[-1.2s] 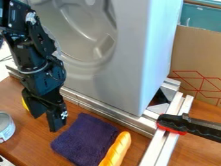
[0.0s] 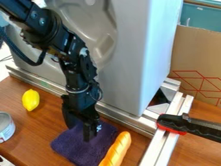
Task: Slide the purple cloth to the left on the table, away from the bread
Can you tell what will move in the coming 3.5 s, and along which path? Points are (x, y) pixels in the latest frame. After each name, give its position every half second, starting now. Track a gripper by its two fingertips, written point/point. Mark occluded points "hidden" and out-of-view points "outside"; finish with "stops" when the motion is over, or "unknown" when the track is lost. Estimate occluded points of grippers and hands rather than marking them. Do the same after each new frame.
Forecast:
purple cloth: (85, 140) (85, 140) (80, 139) (67, 137) (54, 135) (52, 134) stops
black robot gripper: (70, 128)/(87, 141) (69, 134)/(86, 147) (64, 136)/(81, 150) (52, 134)/(69, 148) (38, 132)/(55, 145) (33, 133)/(49, 145) (46, 133)/(62, 147) (59, 133)/(77, 148)

